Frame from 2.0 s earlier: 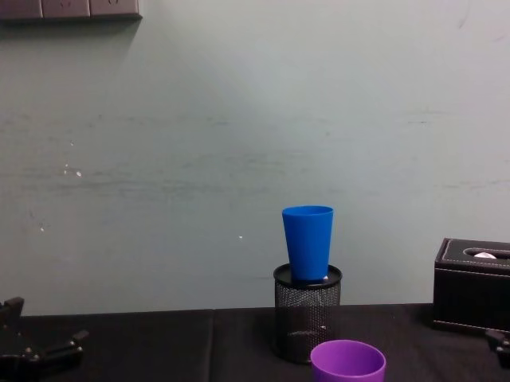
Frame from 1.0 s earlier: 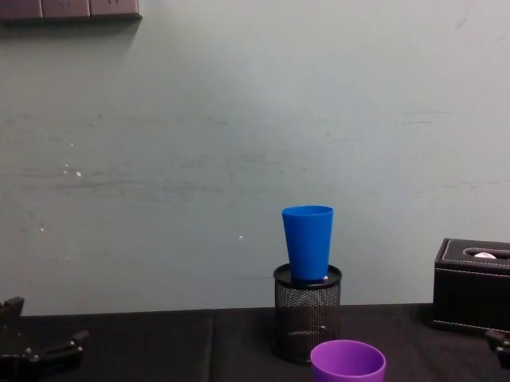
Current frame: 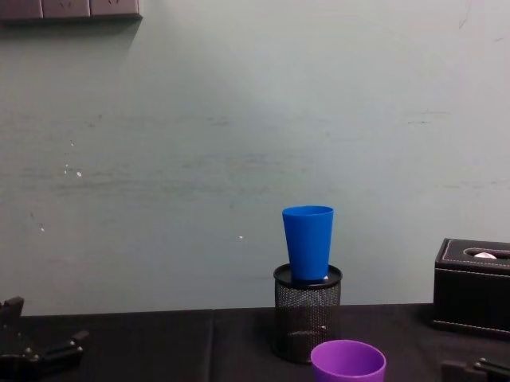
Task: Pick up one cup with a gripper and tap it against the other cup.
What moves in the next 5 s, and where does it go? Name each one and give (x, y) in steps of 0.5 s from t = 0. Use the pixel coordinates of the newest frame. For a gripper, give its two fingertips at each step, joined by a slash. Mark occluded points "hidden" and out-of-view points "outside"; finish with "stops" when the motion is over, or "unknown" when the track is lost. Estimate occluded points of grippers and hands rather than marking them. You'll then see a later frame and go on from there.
purple plastic cup: (347, 380) (347, 380) (347, 380) (347, 380) (347, 380) (347, 380) (347, 380) (347, 380) (347, 380) (343, 316) (339, 249)
robot's right gripper: outside/(447, 375) outside/(398, 372) outside/(376, 363) outside/(365, 359) outside/(363, 360) outside/(359, 364) outside/(359, 364) outside/(359, 364) outside/(358, 362) (324, 322)/(352, 300) (323, 237)/(350, 221)

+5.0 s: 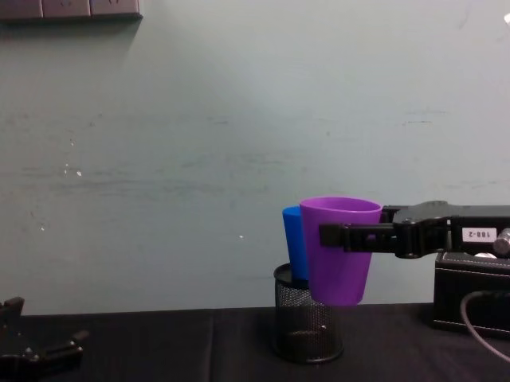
purple plastic cup: (339, 249) (340, 250) (340, 251) (340, 252) (340, 252) (336, 253) (330, 253) (321, 244) (315, 231) (312, 224) (310, 221)
robot's right gripper: (323, 237)/(350, 221) (323, 237)/(350, 221) (323, 237)/(351, 222) (323, 238)/(350, 223) (323, 238)/(350, 223) (323, 238)/(350, 223) (319, 239)/(346, 223) (300, 228)/(331, 216) (298, 217)/(330, 208) (294, 210)/(326, 201) (292, 208)/(325, 199)

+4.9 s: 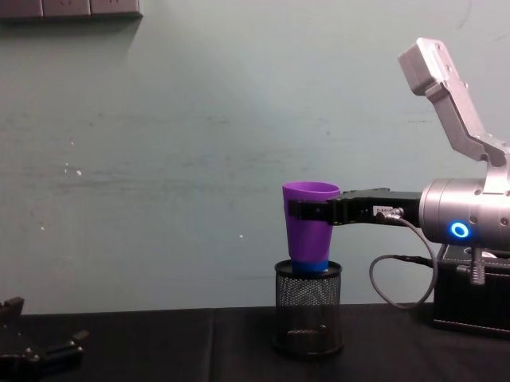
purple plastic cup: (310, 220) (310, 221) (310, 221) (309, 221) (309, 221) (309, 221) (309, 222) (311, 229) (316, 242) (325, 249) (334, 265)
robot's right gripper: (292, 207)/(325, 199) (292, 208)/(324, 200) (291, 209)/(324, 200) (291, 209)/(324, 200) (291, 209)/(324, 200) (291, 209)/(324, 200) (291, 209)/(324, 200) (291, 214)/(323, 205) (299, 228)/(330, 219) (303, 237)/(333, 228) (319, 246)/(346, 233)

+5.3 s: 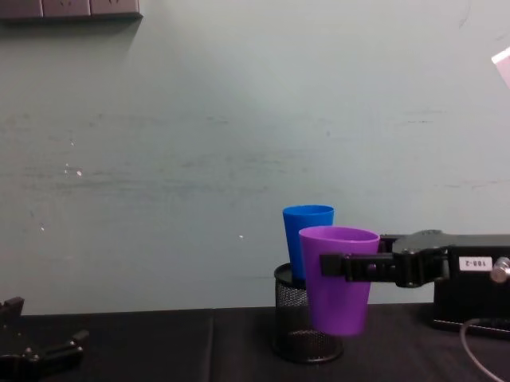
purple plastic cup: (339, 279) (335, 292) (335, 293) (335, 292) (335, 292) (334, 302) (328, 351) (322, 380) stops
robot's right gripper: (323, 265)/(348, 249) (319, 280)/(343, 261) (320, 279)/(344, 260) (320, 279)/(344, 260) (320, 279)/(344, 260) (320, 279)/(344, 260) (315, 331)/(338, 304) outside/(330, 365) outside/(328, 373) outside/(333, 369) (326, 309)/(366, 277)

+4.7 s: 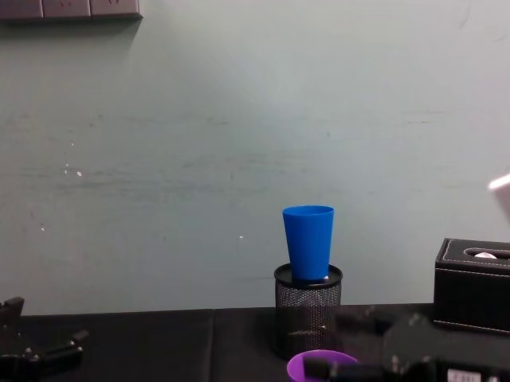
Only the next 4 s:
robot's right gripper: (304, 373)/(336, 325) (364, 313)/(412, 288) (388, 338)/(440, 315) (391, 337)/(443, 314) stops

